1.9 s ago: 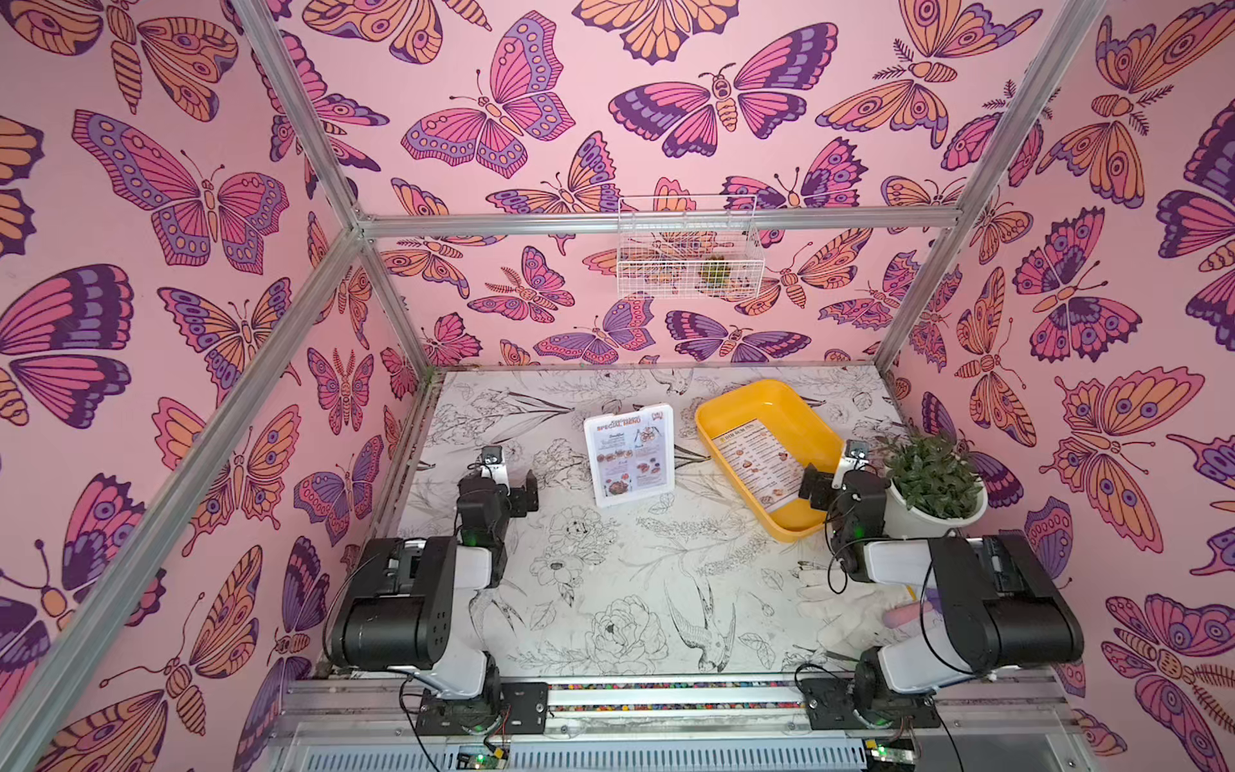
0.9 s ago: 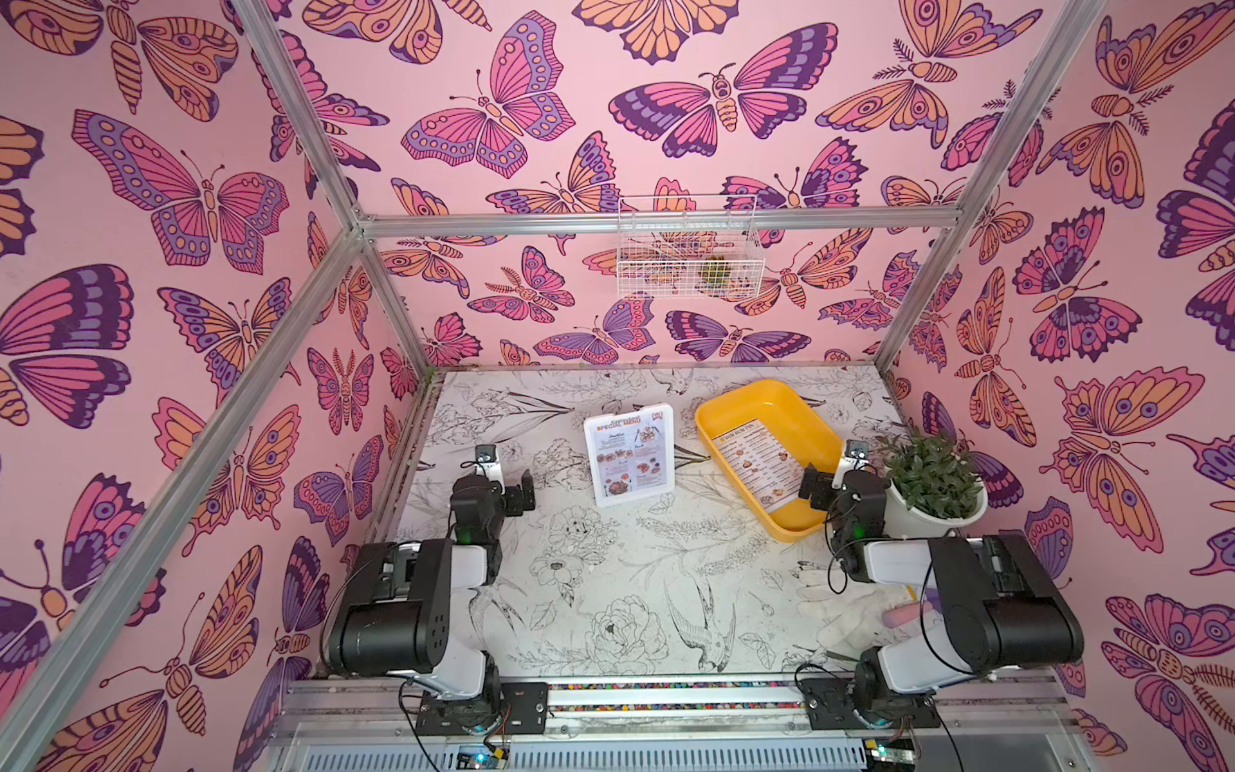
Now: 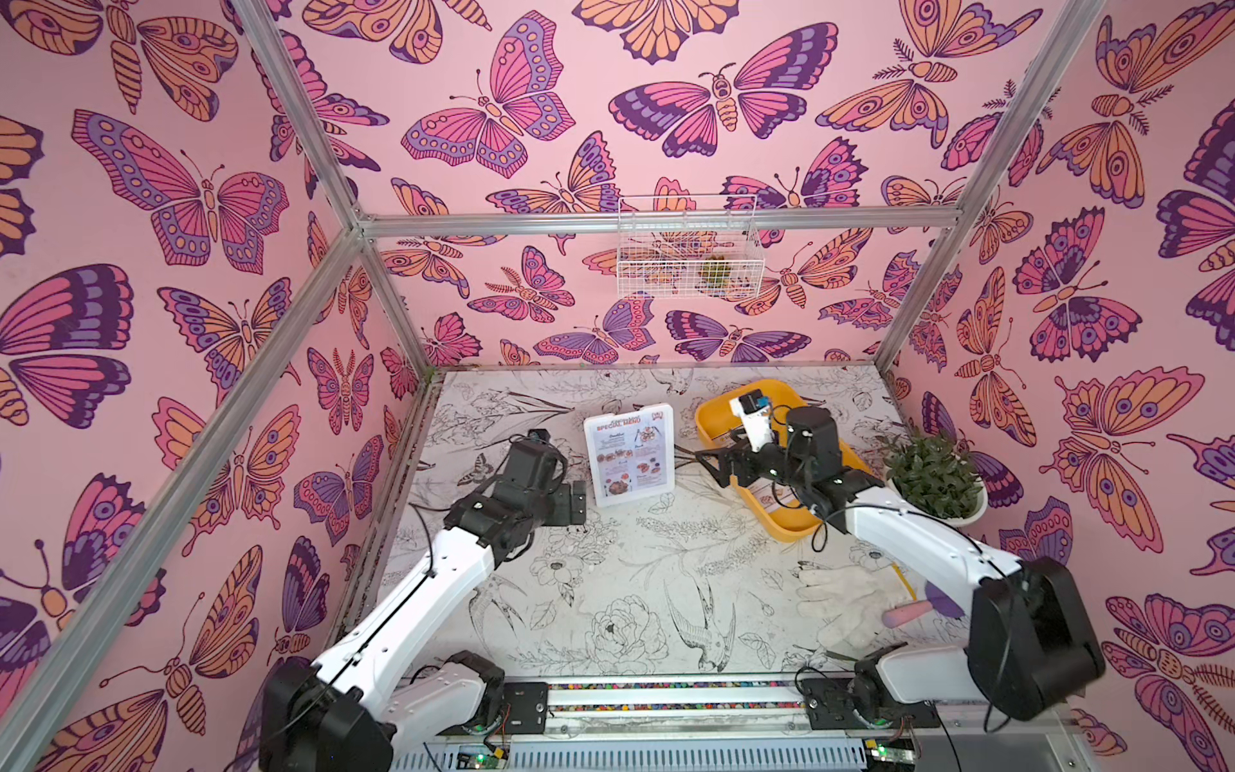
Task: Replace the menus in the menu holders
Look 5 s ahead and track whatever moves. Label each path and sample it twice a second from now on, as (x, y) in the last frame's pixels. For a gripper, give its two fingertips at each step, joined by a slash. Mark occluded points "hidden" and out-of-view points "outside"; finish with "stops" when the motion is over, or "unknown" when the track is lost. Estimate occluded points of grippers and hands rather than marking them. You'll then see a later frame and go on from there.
robot's left gripper: (528, 495)/(580, 495) (552, 493)/(600, 492) (557, 462)/(602, 457) (561, 453)/(605, 448) (512, 451)/(559, 442) (536, 496)/(582, 489) (535, 502)/(581, 495) (533, 496)/(579, 490) stops
robot's right gripper: (698, 455)/(730, 435) (650, 446)/(676, 430) (640, 469)/(662, 448) (658, 484)/(686, 461) (665, 408)/(680, 401) (647, 407)/(656, 403) (635, 413)/(643, 410) (634, 415)/(638, 413) (635, 413)/(637, 412) (638, 410)/(639, 409) (643, 398)/(644, 397)

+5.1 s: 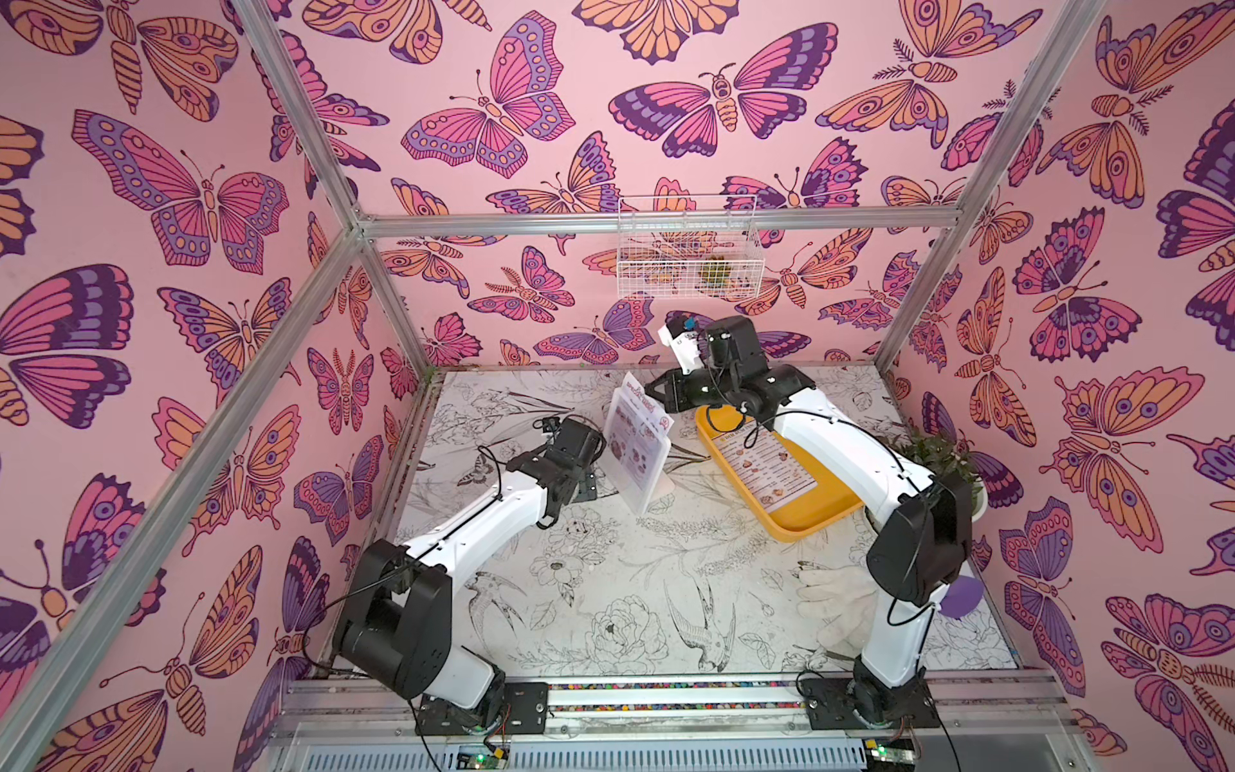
lavender special menu sheet: (637, 432) (639, 431) (637, 432) (637, 432) (637, 432) (650, 391) (653, 402) (590, 516) (567, 572) stops
robot's left gripper: (532, 486)/(578, 481) (517, 467)/(566, 460) (517, 466)/(565, 460) (516, 466)/(565, 460) (512, 462)/(562, 457) (503, 457)/(553, 451) (468, 442)/(519, 429) (453, 437)/(504, 423) (447, 447)/(498, 432) (450, 450)/(500, 435) (556, 516)/(605, 519)
robot's right gripper: (646, 389)/(647, 389) (659, 357)/(675, 350) (647, 399)/(666, 393) (651, 401)/(656, 399) (653, 400)/(653, 400) (665, 353)/(665, 352) (671, 380)/(672, 380) (598, 501)/(598, 501) (585, 523)/(586, 522) (577, 518)/(585, 496) (669, 499)/(691, 468)

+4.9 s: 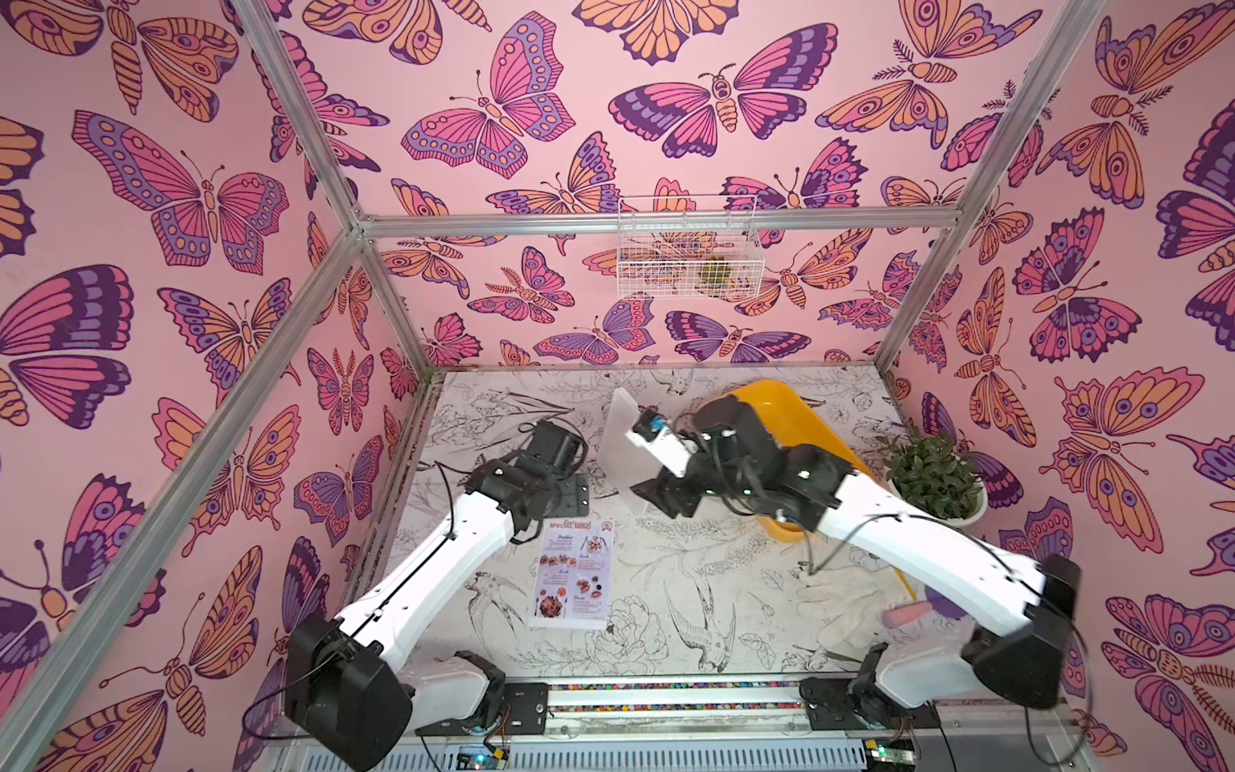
white dim sum menu sheet: hidden (764, 465) (764, 465) (756, 465) (744, 465) (739, 465) (739, 465) (739, 465) (736, 464) (735, 451) (723, 416)
robot's left gripper: (528, 497)/(578, 495) (685, 543)/(732, 559) (715, 498)/(760, 506) (717, 471)/(760, 478) (710, 463)/(749, 466) (710, 461)/(738, 460) (712, 459)/(730, 458) (720, 456)/(726, 455) (729, 454)/(729, 454) (750, 434)/(751, 434) (739, 404)/(740, 404)
robot's right gripper: (634, 490)/(653, 457) (759, 486)/(802, 483) (753, 442)/(789, 445) (744, 448)/(775, 457) (736, 456)/(763, 468) (736, 456)/(763, 468) (737, 457)/(764, 469) (738, 458)/(765, 470) (746, 449)/(775, 461) (773, 441)/(801, 457) (765, 437)/(777, 449)

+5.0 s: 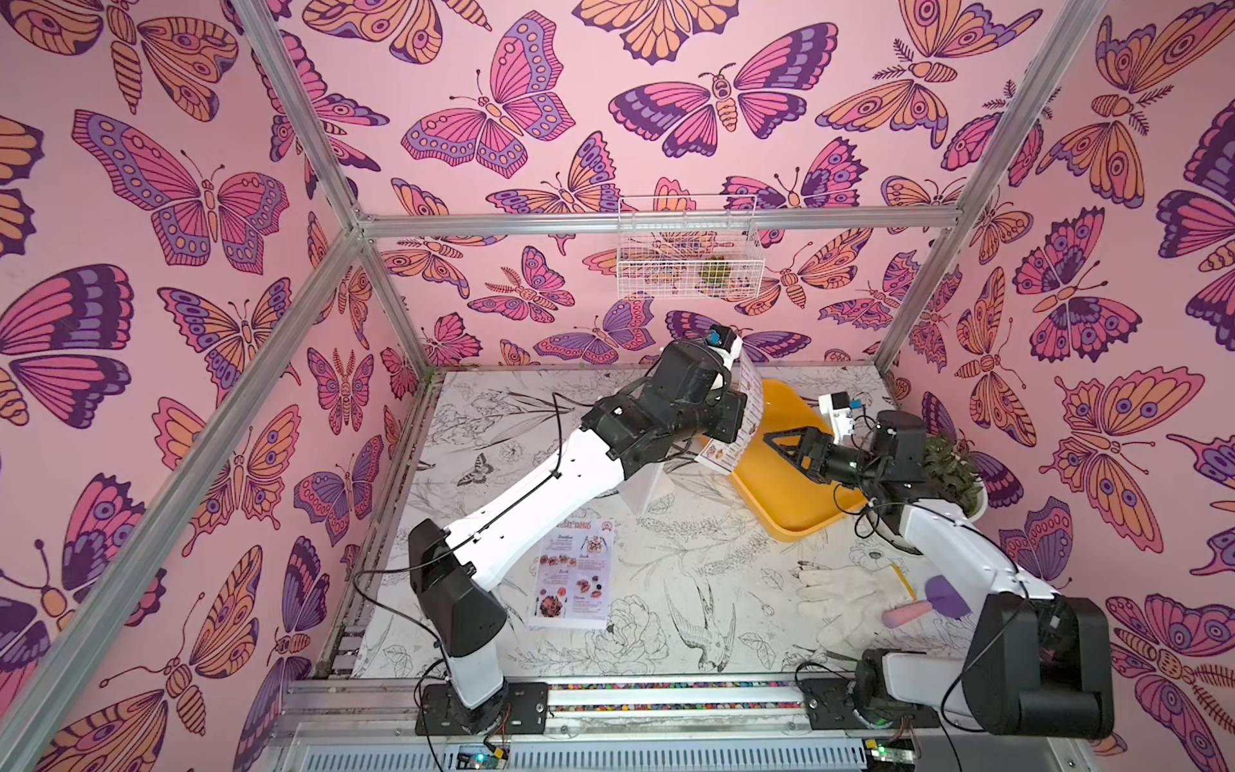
white dim sum menu sheet: (724, 415) (722, 430) (715, 418) (695, 413) (695, 421) (700, 415) (702, 411) (706, 413) (718, 411) (726, 405) (718, 400)
robot's left gripper: (740, 403)/(740, 403) (735, 420)/(735, 420) (733, 411)/(733, 412) (705, 403)/(705, 403) (713, 409)/(713, 409) (711, 404)/(712, 404) (701, 403)/(702, 403) (684, 398)/(684, 398) stops
robot's right gripper: (766, 438)/(779, 450) (760, 428)/(765, 431) (750, 422)/(750, 426) (754, 416)/(751, 417) (731, 417)/(728, 418) (729, 415)/(724, 417) (733, 414)/(725, 414) (736, 418)/(730, 415) stops

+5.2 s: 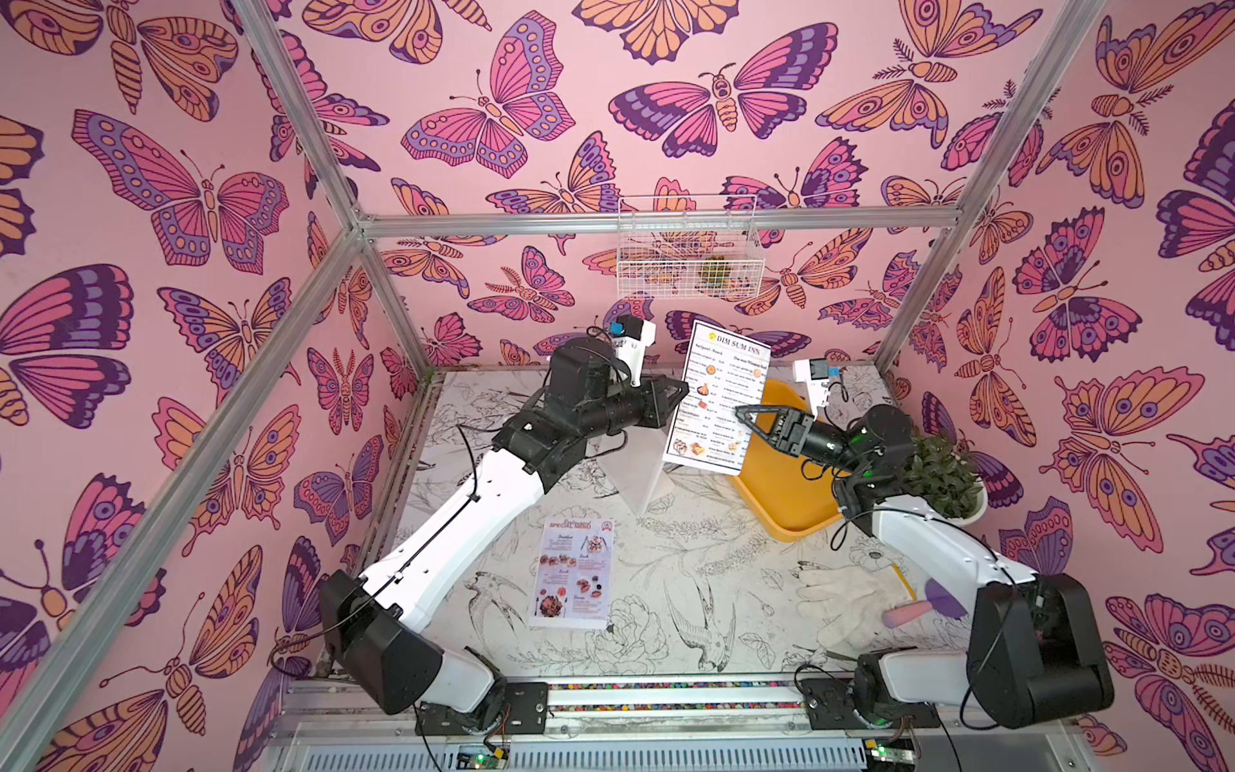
white dim sum menu sheet: (716, 398) (717, 399) (718, 401) (719, 400) (713, 384) (695, 379) (686, 374) stops
robot's left gripper: (688, 389)/(688, 389) (688, 390)/(688, 391) (636, 403)/(677, 403) (569, 439)/(606, 435) (594, 430)/(627, 429) (596, 440)/(629, 438) stops
robot's right gripper: (738, 412)/(737, 411) (738, 411)/(738, 411) (734, 404)/(734, 404) (717, 397)/(718, 397) (713, 394)/(714, 394) (687, 372)/(688, 371) stops

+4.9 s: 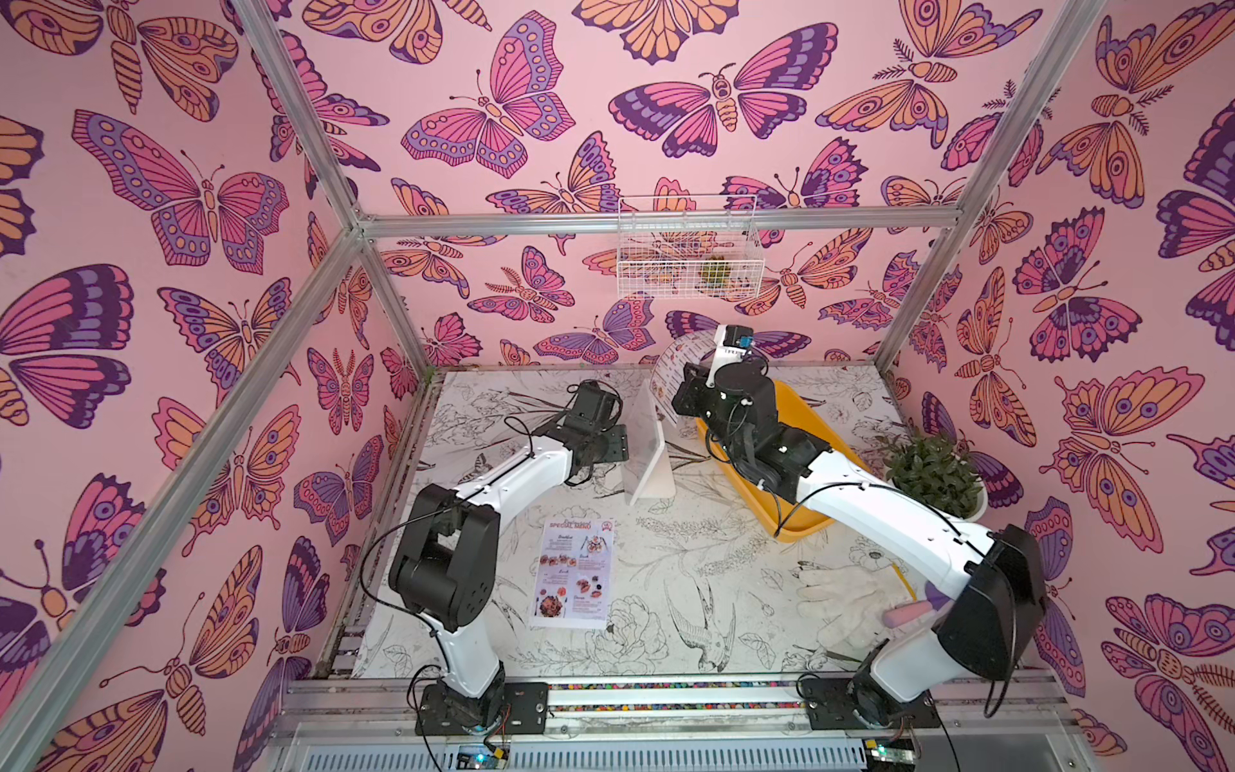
white dim sum menu sheet: (683, 380) (683, 382) (677, 387) (676, 380) (677, 365) (677, 366) (677, 374) (675, 378) (675, 379) (674, 388) (669, 406)
robot's left gripper: (591, 445)/(623, 443) (597, 446)/(630, 444) (605, 459)/(637, 459) (611, 462)/(643, 462) stops
robot's right gripper: (687, 366)/(688, 366) (688, 368)/(689, 368) (682, 376)/(684, 376) (680, 364)/(682, 364) (676, 372)/(677, 372) (677, 372)/(678, 372) (678, 376)/(679, 376) (680, 371)/(681, 372) (680, 375)/(681, 375) (678, 379)/(679, 380) (680, 394)/(680, 395)

